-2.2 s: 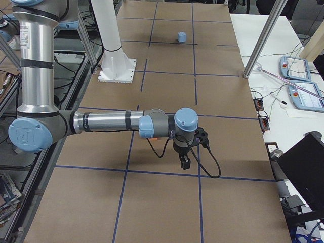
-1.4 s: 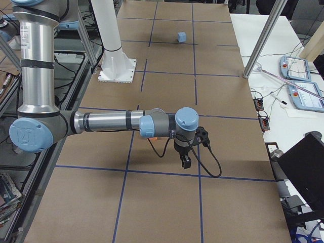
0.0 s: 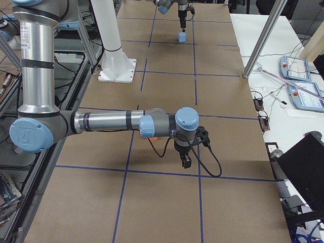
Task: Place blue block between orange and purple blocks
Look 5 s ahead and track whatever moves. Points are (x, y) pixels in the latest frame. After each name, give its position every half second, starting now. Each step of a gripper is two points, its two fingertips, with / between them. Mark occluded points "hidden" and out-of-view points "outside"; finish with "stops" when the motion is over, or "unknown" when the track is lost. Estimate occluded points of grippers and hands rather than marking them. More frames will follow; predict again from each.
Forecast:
light blue block: (182, 37) (182, 37) (182, 37) (182, 40) (182, 51) (182, 62) (181, 67) stops
left gripper: (187, 168)/(185, 166) (187, 168)/(184, 166) (187, 168)/(184, 167) (186, 169)/(184, 167) (186, 169)/(184, 167) (186, 169)/(183, 167) (186, 169)/(183, 167) (188, 166)/(185, 164) (191, 156)/(188, 155) (189, 126)/(187, 124) (187, 95)/(187, 93)
right gripper: (184, 32)/(183, 30) (183, 35)/(183, 32) (182, 38)/(182, 34) (181, 43)/(181, 39) (180, 54)/(181, 50) (180, 65)/(181, 60) (180, 69)/(180, 65) (184, 59)/(184, 56) (191, 35)/(192, 33) (191, 26)/(192, 25) (191, 17)/(192, 16)

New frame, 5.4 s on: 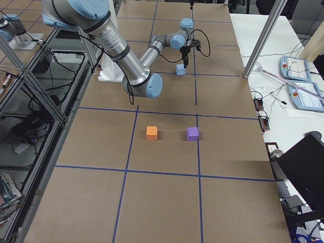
light blue block: (181, 69) (181, 69) (181, 69) (181, 70) (183, 79) (187, 91) (184, 103) (179, 115) (175, 127) stops
left gripper: (186, 68)/(186, 65) (184, 70)/(183, 67) (183, 73)/(182, 69) (183, 73)/(182, 70) (185, 82)/(185, 79) (189, 95)/(189, 91) (186, 107)/(186, 103) (182, 119)/(182, 114) (178, 131)/(177, 126) (185, 141)/(184, 137) (188, 151)/(187, 148)

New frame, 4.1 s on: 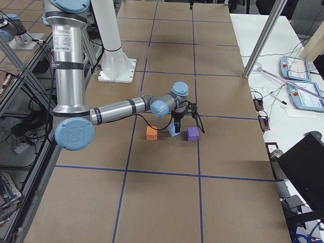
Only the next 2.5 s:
left gripper: (178, 133)/(177, 128) (187, 142)/(186, 139) (187, 153)/(186, 150) (183, 164)/(181, 162) stops

